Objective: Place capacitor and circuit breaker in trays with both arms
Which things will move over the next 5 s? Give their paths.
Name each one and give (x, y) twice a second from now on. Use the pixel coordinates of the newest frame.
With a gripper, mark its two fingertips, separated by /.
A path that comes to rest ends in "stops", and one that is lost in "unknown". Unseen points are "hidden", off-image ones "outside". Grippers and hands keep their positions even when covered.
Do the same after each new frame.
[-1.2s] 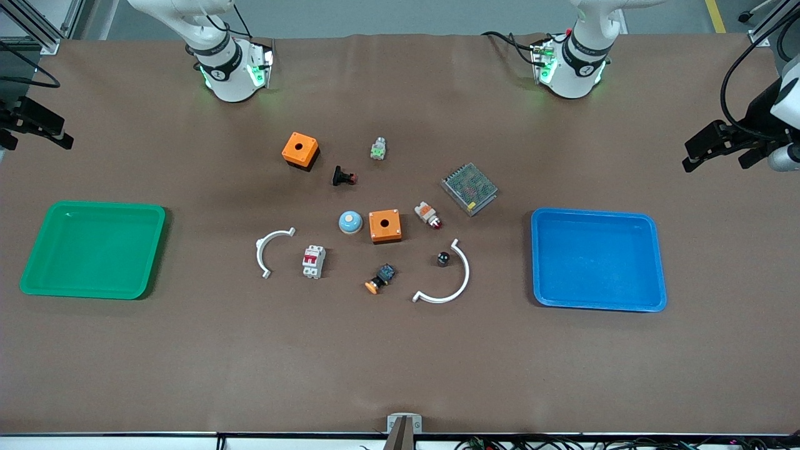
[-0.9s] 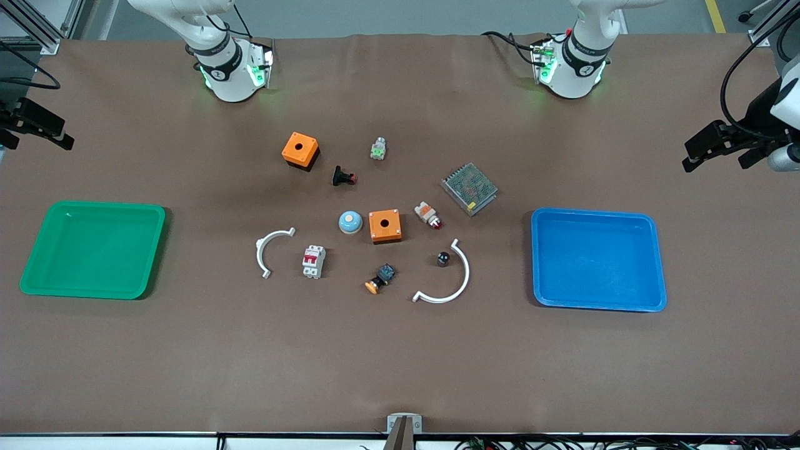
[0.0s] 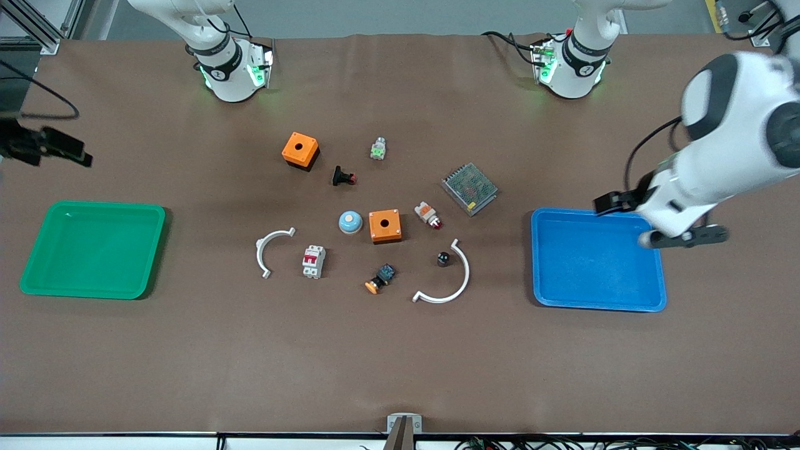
white and red circuit breaker: (314, 261) (314, 261) (314, 261) (314, 261) (314, 261) (314, 261) (314, 261) (291, 264) (204, 264) (97, 255) (79, 244)
robot's left gripper: (599, 213)/(643, 209) (517, 247)/(554, 238) (453, 259)/(486, 247) (421, 255)/(453, 243) (422, 261)/(453, 249) (429, 260)/(458, 249) (435, 259)/(452, 252) (438, 258)/(449, 254) (447, 265)/(457, 260) (488, 260)/(499, 254) (542, 255)/(553, 250)
robot's right gripper: (42, 161)/(89, 162) (108, 213)/(149, 215) (208, 241)/(244, 249) (281, 258)/(314, 265) (289, 264)/(322, 270) (293, 258)/(325, 264) (298, 259)/(326, 262) (300, 262)/(313, 264) (193, 266)/(208, 270) (76, 250)/(91, 252) (70, 240)/(84, 241)

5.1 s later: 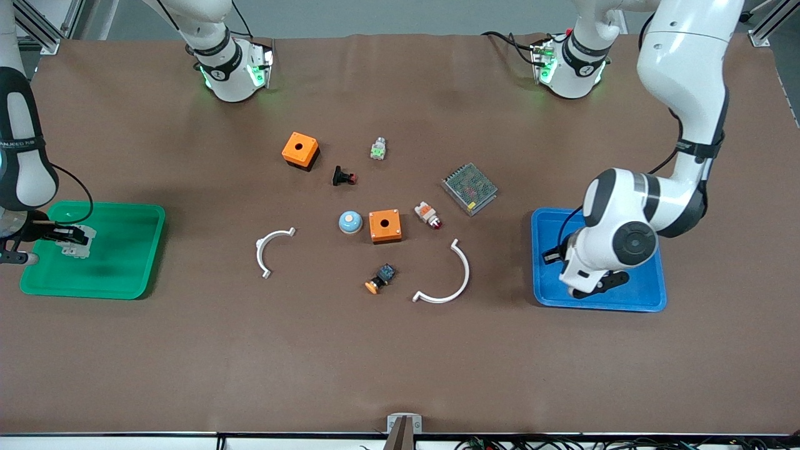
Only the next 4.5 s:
white and red circuit breaker: (75, 241) (88, 246) (95, 248) stops
robot's left gripper: (552, 254)/(564, 249) (584, 249)/(596, 246) (589, 255)/(601, 253) (587, 254)/(599, 253) (590, 249)/(622, 245) (635, 211)/(675, 207) (683, 166)/(732, 161) (693, 162)/(744, 157) (695, 180)/(748, 176) (694, 178)/(748, 175)
robot's right gripper: (70, 240)/(84, 241) (82, 246)/(95, 247) (84, 246)/(102, 247) (60, 254)/(94, 254) (76, 251)/(114, 255) (93, 232)/(134, 234) (75, 207)/(120, 208) (72, 206)/(117, 207) (49, 199)/(97, 200) (39, 176)/(89, 178)

